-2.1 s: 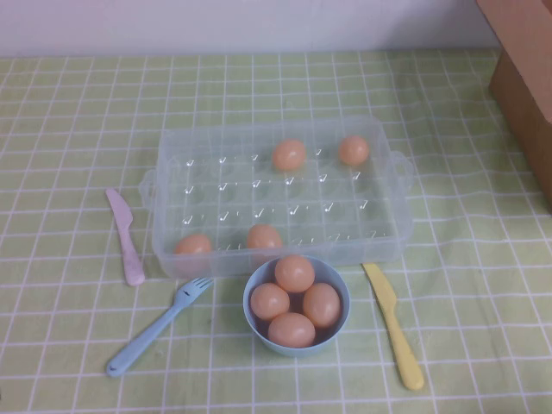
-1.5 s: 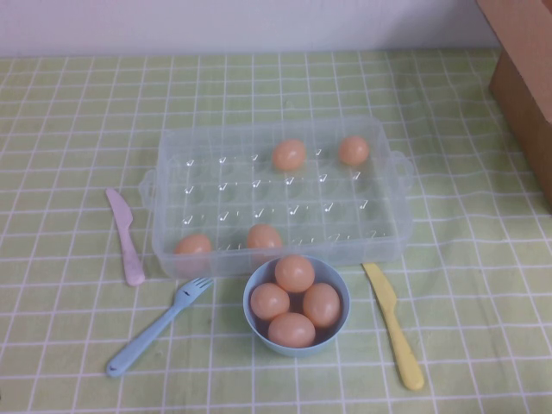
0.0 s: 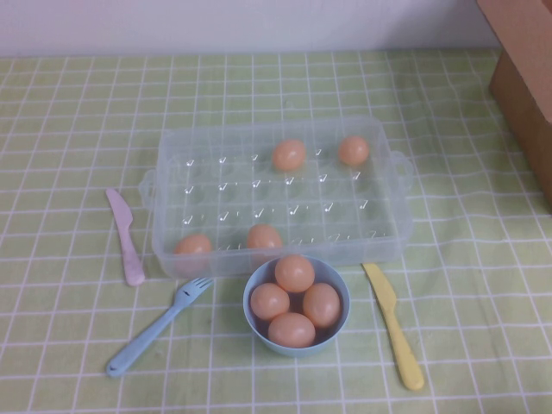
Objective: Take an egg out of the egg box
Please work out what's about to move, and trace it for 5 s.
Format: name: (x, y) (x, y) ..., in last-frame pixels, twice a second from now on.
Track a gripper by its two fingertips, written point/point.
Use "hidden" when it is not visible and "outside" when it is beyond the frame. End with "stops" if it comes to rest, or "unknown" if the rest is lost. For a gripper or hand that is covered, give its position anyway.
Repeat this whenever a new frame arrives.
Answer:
robot's left gripper: outside outside outside outside outside (63, 207)/(63, 207) (149, 202)/(149, 202) (202, 227)/(205, 230) (169, 207)/(204, 228) (184, 229)/(219, 245) (179, 239)/(212, 256)

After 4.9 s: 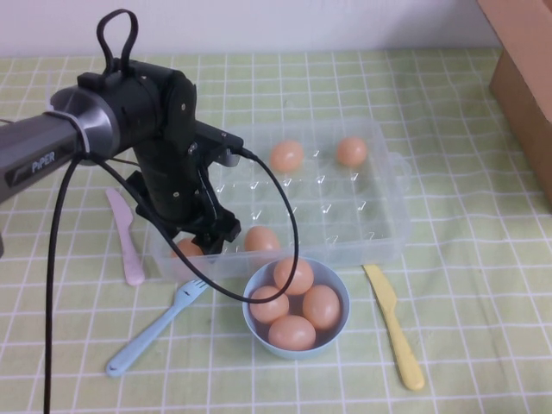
brown egg: (187, 255) (186, 253) (192, 229) (203, 226) (277, 284) (312, 305) (316, 312) (319, 315) (321, 318) stops
robot's left gripper: (178, 237)/(212, 255) (185, 244)/(206, 255) (189, 232)/(208, 243) (192, 160)/(214, 173) (271, 243)/(292, 265) (306, 277)/(324, 296) (314, 271)/(340, 301) (310, 205)/(321, 219) (197, 207)/(198, 207) (120, 282)/(120, 282) (102, 300)/(102, 300)

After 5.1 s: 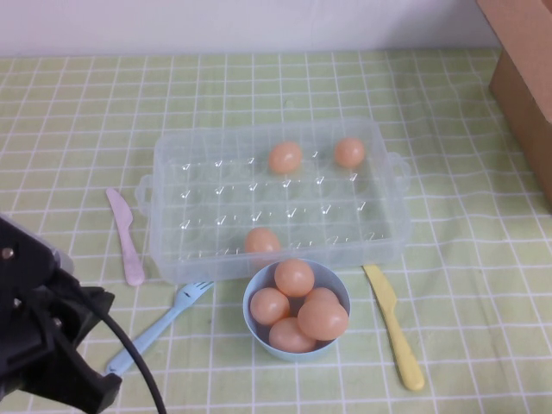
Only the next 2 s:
robot's left gripper: (99, 301)/(100, 301) (75, 327)/(75, 327) outside outside outside

